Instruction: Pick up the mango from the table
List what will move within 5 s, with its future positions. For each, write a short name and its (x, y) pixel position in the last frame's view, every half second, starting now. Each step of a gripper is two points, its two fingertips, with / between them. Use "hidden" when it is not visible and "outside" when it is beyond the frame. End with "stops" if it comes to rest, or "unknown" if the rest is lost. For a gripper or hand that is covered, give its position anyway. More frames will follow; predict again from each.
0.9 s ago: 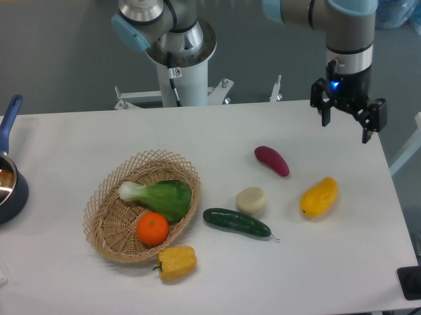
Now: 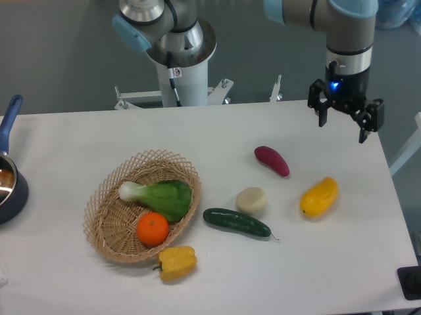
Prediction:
gripper: (363, 139)/(325, 124) (355, 146)/(316, 134) (344, 175)/(309, 160) (352, 187)/(317, 171) (344, 199)/(311, 182) (339, 203)/(309, 184) (333, 205)/(304, 184) (333, 206)/(305, 185) (331, 208)/(303, 186) (326, 206)/(307, 192) (324, 203)/(314, 196)

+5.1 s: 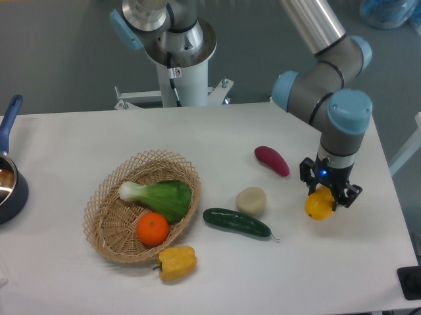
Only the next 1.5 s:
gripper: (327, 204)/(317, 197) (325, 211)/(310, 205) (325, 199)/(308, 196) (323, 199)/(306, 195)

